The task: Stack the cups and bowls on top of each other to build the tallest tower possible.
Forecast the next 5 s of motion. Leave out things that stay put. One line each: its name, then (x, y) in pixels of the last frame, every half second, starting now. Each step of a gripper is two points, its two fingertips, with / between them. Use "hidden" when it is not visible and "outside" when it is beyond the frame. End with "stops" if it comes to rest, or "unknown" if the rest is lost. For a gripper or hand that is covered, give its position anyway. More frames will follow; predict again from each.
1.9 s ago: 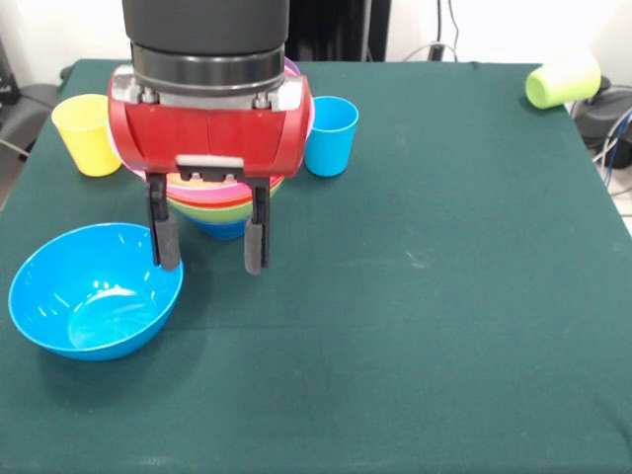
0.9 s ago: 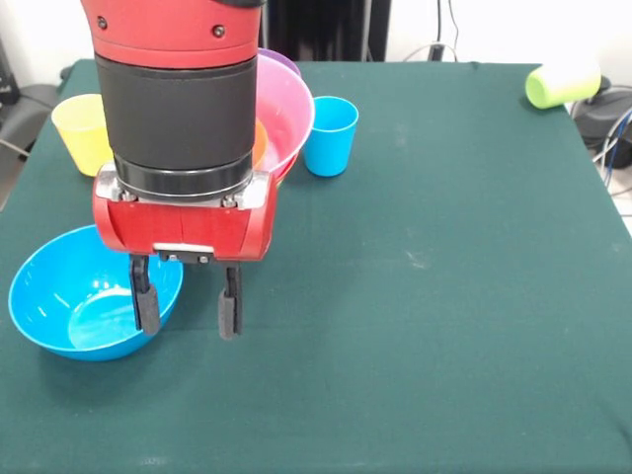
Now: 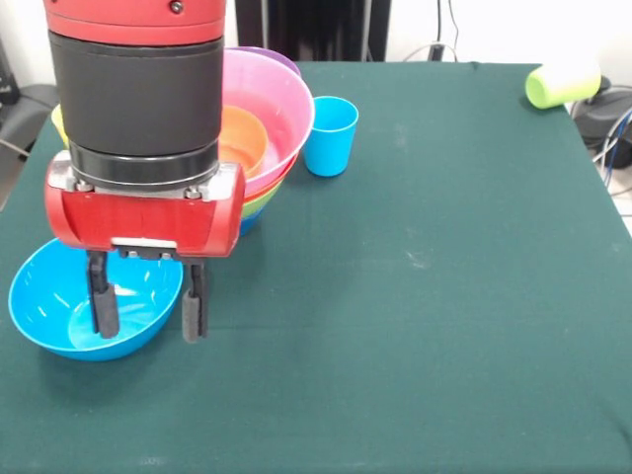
gripper: (189, 336)/(126, 333) (158, 331)/(95, 326) (131, 319)/(71, 313) (148, 305)/(91, 299) (201, 263)/(146, 260) (212, 245)/(156, 242) (205, 244)/(149, 240) (210, 247)/(155, 244) (209, 262)/(155, 258) (216, 268)/(164, 265) (217, 277)/(164, 274)

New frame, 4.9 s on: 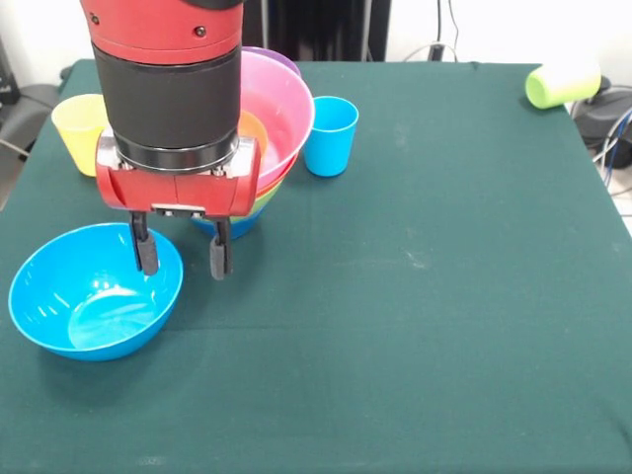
gripper: (216, 275)/(164, 272) (215, 295)/(163, 291) (215, 311)/(167, 308) (209, 318)/(162, 315) (202, 321)/(154, 317) (193, 331)/(145, 326) (179, 340)/(130, 335) (165, 334)/(117, 328) (168, 313)/(122, 307) (162, 302)/(116, 296) (153, 296)/(108, 289)

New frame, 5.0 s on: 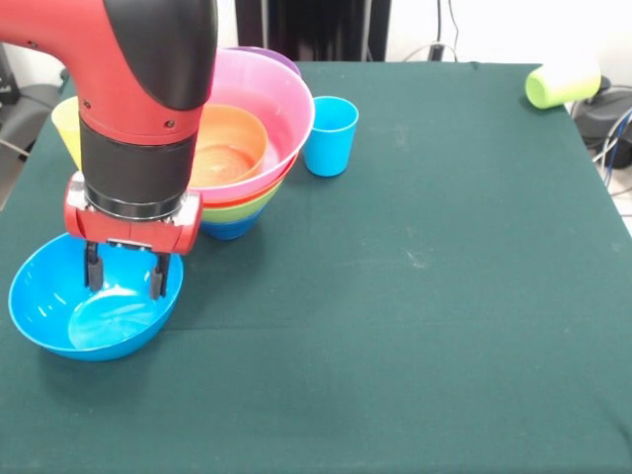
gripper: (153, 296)/(108, 289) (157, 295)/(111, 289) (164, 296)/(118, 289) (168, 292)/(122, 285) (169, 292)/(124, 286) (177, 293)/(132, 287) (186, 295)/(141, 289) (193, 298)/(149, 292) (200, 311)/(157, 306) (208, 323)/(166, 318) (209, 323)/(168, 319)

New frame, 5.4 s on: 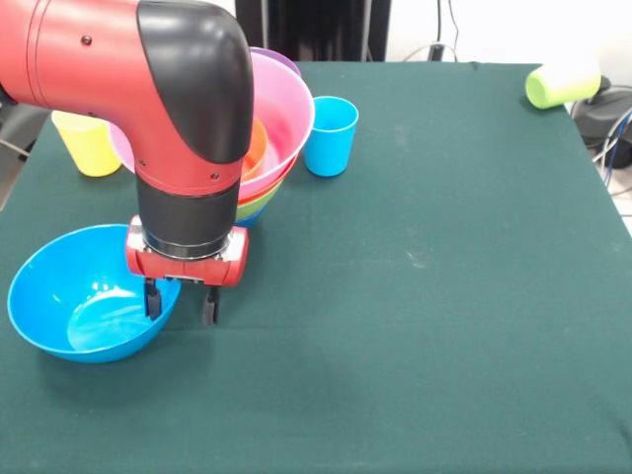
light blue bowl: (95, 293) (96, 295) (89, 296) (84, 300) (74, 305) (61, 298) (38, 279) (14, 246) (9, 209) (24, 181) (52, 148)
gripper: (206, 322)/(165, 318) (175, 319)/(173, 319) (169, 321)/(169, 321) (165, 323)/(164, 323) (152, 326)/(152, 326) (143, 312)/(143, 312) (117, 296)/(117, 296) (98, 253)/(98, 253) (101, 218)/(101, 218) (121, 186)/(121, 186) (151, 154)/(151, 154)

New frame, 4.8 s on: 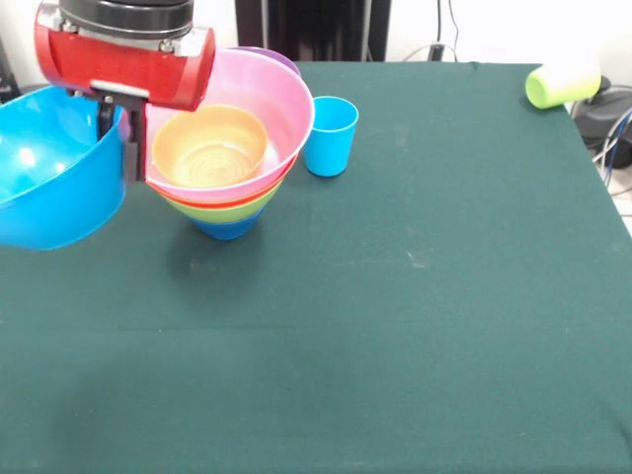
light blue bowl: (37, 167) (68, 129) (90, 88) (98, 65) (102, 64) (114, 71) (130, 78) (145, 82) (162, 90) (182, 102) (191, 115)
gripper: (127, 180)/(127, 180) (152, 152)/(152, 152) (187, 100)/(187, 100) (196, 69)/(196, 69) (199, 69)/(199, 69) (205, 77)/(205, 77) (221, 86)/(221, 86) (231, 89)/(231, 89) (249, 97)/(249, 97) (266, 105)/(266, 105) (274, 121)/(274, 121)

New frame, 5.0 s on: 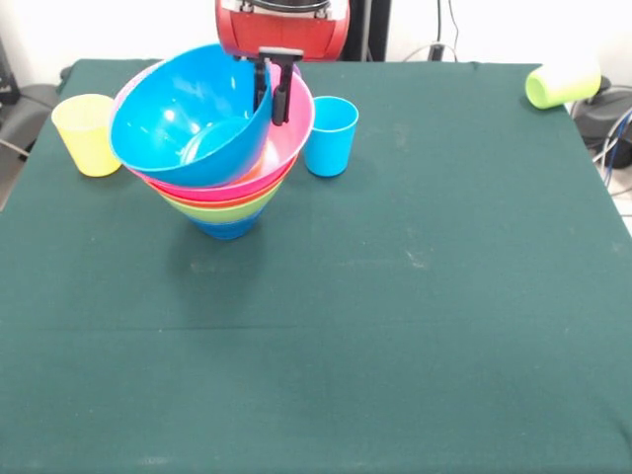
light blue bowl: (191, 116) (192, 114) (184, 95) (183, 96) (182, 146) (173, 169) (155, 170) (141, 171) (136, 173) (139, 170) (136, 159)
large pink bowl: (211, 126) (211, 126) (211, 126) (211, 126) (200, 151) (186, 162) (170, 161) (158, 161) (151, 162) (153, 159) (150, 150)
small orange bowl: (209, 146) (209, 146) (209, 146) (209, 146) (200, 177) (189, 189) (176, 189) (166, 190) (161, 191) (162, 188) (160, 179)
red bowl: (216, 149) (216, 149) (216, 149) (216, 149) hidden hidden (182, 175) (176, 176) (171, 177) (171, 175) (168, 169)
light green bowl: (218, 167) (218, 167) (218, 167) (218, 167) hidden hidden (190, 183) (185, 183) (181, 183) (181, 182) (179, 177)
dark blue bowl: (222, 197) (222, 197) (222, 197) (222, 197) hidden hidden (204, 199) (202, 199) (199, 198) stops
gripper: (274, 122)/(274, 122) (276, 122)/(276, 122) (268, 102)/(268, 102) (266, 107)/(266, 107) (267, 150)/(267, 150) (252, 170)/(252, 170) (238, 166)/(238, 166) (219, 167)/(219, 167) (217, 170)/(217, 170) (224, 171)/(224, 171) (215, 157)/(215, 157)

